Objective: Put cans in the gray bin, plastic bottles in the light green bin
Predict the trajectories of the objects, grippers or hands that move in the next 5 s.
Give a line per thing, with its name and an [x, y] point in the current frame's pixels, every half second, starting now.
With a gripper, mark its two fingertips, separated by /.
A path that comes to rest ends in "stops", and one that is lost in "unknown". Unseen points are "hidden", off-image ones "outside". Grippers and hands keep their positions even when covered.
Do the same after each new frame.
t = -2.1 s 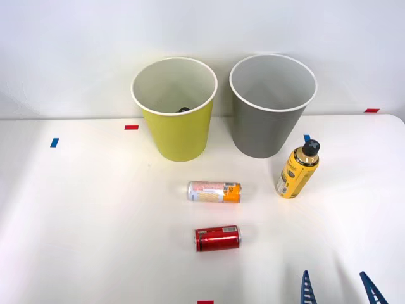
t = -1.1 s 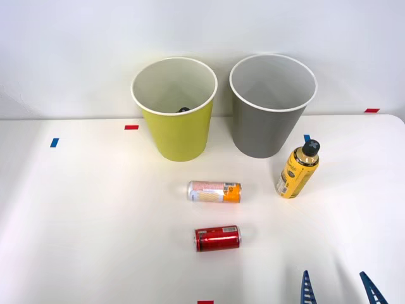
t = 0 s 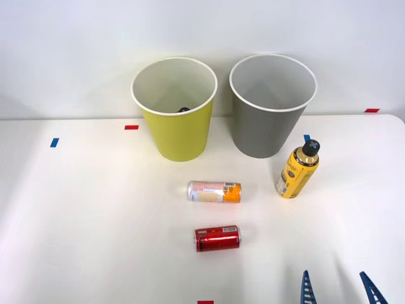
robot's right gripper: [309, 274]/[360, 275] [309, 274]/[360, 275] [311, 276]/[362, 277] [309, 246]/[360, 247] [297, 212]/[344, 214] [288, 185]/[331, 185] [280, 166]/[321, 166] [280, 150]/[319, 150] [290, 150]/[308, 150] [297, 156]/[304, 156] [292, 161]/[300, 160]

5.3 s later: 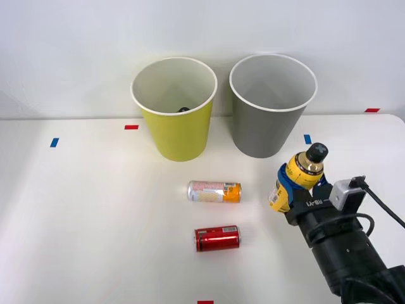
yellow plastic bottle: [297, 179] [258, 119] [219, 58] [188, 35] [180, 40] [186, 72] [191, 110] [185, 124] stops
green plastic bottle: [180, 128] [180, 128] [180, 128] [180, 128] [180, 128] [172, 120] [163, 109] [166, 107] stops
robot's right gripper: [289, 161]/[297, 160] [257, 106]/[265, 104] [210, 31]/[218, 30] [179, 12]/[187, 11] [168, 21]/[178, 18] [151, 23]/[194, 10] [166, 21]/[210, 9] [214, 60]/[259, 49] [281, 118]/[326, 113] [310, 154]/[356, 156] [319, 186]/[365, 191]

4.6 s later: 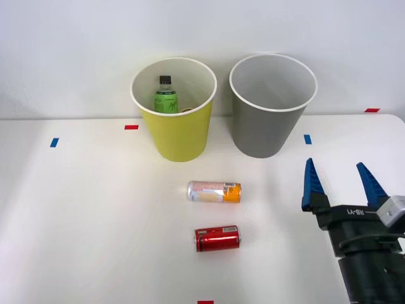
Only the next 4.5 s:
robot's right gripper: [312, 161]/[358, 164] [320, 190]/[366, 196] [320, 195]/[366, 200] [315, 207]/[358, 214] [307, 222]/[357, 225] [306, 240]/[358, 243] [300, 257]/[354, 257] [299, 271]/[352, 274] stops

